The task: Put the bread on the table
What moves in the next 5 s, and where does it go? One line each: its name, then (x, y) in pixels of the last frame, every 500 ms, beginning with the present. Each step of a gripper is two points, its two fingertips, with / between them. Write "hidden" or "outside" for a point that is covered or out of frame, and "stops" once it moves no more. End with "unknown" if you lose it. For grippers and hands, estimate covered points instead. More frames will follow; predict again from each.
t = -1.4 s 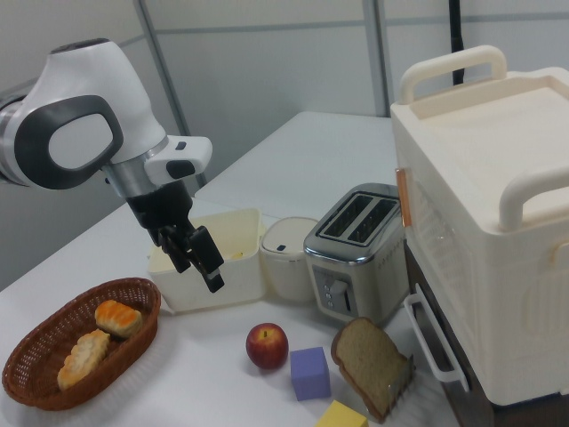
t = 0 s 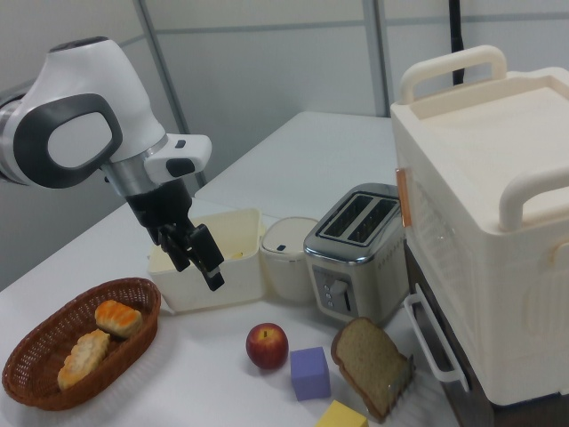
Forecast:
gripper: (218, 285)/(187, 268) (218, 285)/(187, 269) (218, 285)/(187, 269) (218, 285)/(187, 269) (216, 278)/(185, 262) (160, 264)/(127, 259) (90, 272)/(53, 275) (76, 302)/(39, 310) (90, 323)/(54, 331) (97, 340)/(61, 349) (110, 347)/(76, 355)

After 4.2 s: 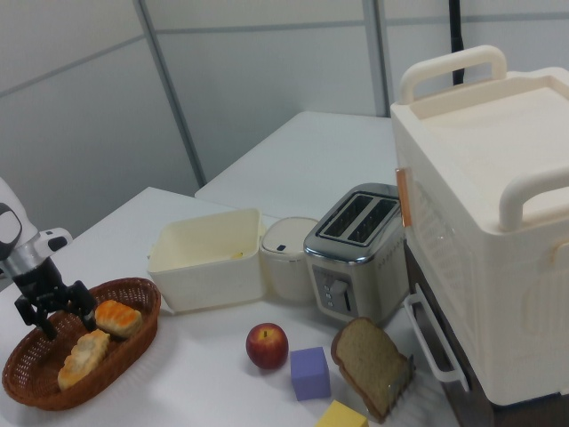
long golden bread pastry: (84, 359) (89, 360) (94, 360) (95, 359) (86, 334) (108, 316) (133, 298) (155, 291) (171, 307) (179, 317) (188, 327)
gripper: (91, 328)/(55, 336) (101, 344)/(65, 353) (110, 349)/(83, 355) (101, 353)/(96, 354) (93, 329)/(89, 329) (74, 298)/(71, 299) (137, 267)/(134, 267) (157, 283)/(154, 283) (177, 297)/(174, 296) (190, 299)/(168, 294) (198, 278)/(171, 269)

